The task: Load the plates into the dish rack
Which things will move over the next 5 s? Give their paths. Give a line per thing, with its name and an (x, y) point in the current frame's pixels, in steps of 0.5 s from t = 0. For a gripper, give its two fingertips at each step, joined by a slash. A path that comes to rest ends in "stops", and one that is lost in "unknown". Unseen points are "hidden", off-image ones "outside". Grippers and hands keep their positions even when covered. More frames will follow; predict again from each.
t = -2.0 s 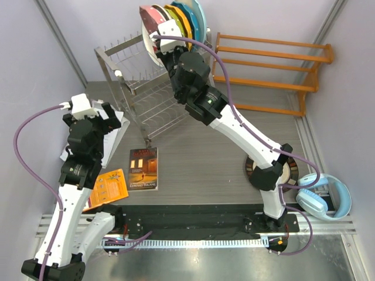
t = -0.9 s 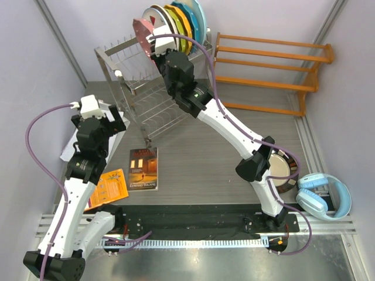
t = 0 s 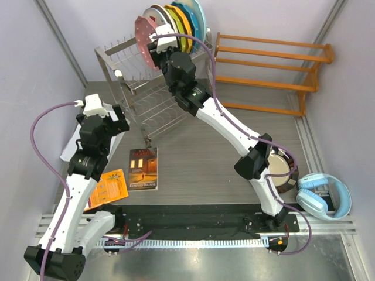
cream plate with dark striped rim: (272, 170) (272, 170) (272, 170) (272, 170) (272, 170) (264, 168) (235, 166) (210, 170) (204, 172) (204, 172) (207, 173)
robot's left gripper: (99, 120)/(123, 114) (104, 122)/(128, 120) (139, 144)/(155, 151) (149, 152)/(163, 161) (160, 161)/(171, 173) (159, 161)/(171, 172) (156, 157)/(169, 169) (151, 157)/(166, 168) (161, 172)/(176, 175) (171, 173)/(184, 171) (184, 174)/(186, 173)
robot's right gripper: (156, 45)/(168, 41) (181, 62)/(199, 54) (246, 154)/(255, 142) (261, 180)/(267, 169) (264, 169)/(265, 168) (250, 165)/(250, 164) (221, 171)/(221, 169) (190, 180)/(190, 174) (216, 148)/(224, 141) (226, 160)/(233, 160) (225, 163)/(230, 165)

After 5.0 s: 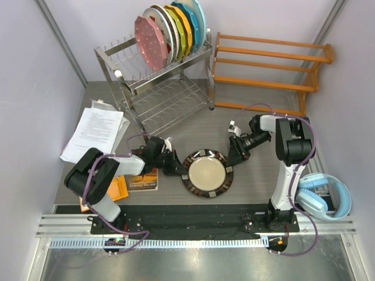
cream plate with dark striped rim: (207, 173) (211, 173) (212, 172) (215, 161) (215, 125) (205, 65) (152, 33) (152, 21) (141, 26) (138, 34) (134, 37)
robot's left gripper: (186, 173)/(187, 173) (193, 169)/(193, 169) (193, 169)/(194, 169) (183, 161)/(195, 163) (162, 136)/(177, 149) (124, 140)/(145, 152) (105, 149)/(129, 154) (106, 146)/(129, 151) (109, 145)/(132, 150) (110, 146)/(133, 151) (112, 147)/(134, 152)
robot's right gripper: (226, 164)/(230, 166) (226, 165)/(229, 166) (226, 167)/(226, 167) (229, 153)/(230, 153) (233, 116)/(234, 115) (228, 63)/(229, 62) (172, 37)/(173, 36) (173, 33)/(174, 32) (161, 44)/(162, 44) (157, 51)/(159, 50) (154, 52)/(155, 52)

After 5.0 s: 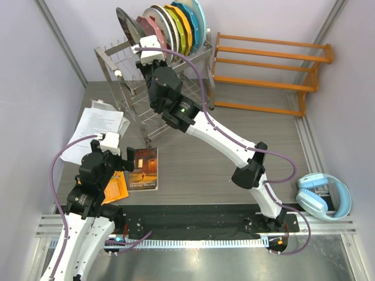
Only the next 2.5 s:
cream plate with dark striped rim: (134, 37) (135, 30) (142, 27) (139, 39) (141, 39) (143, 40)
robot's right gripper: (153, 52)/(155, 52) (154, 43)/(155, 43) (160, 43)/(162, 43) (158, 53)/(159, 53) (153, 52)/(160, 51) (154, 54)/(169, 51)

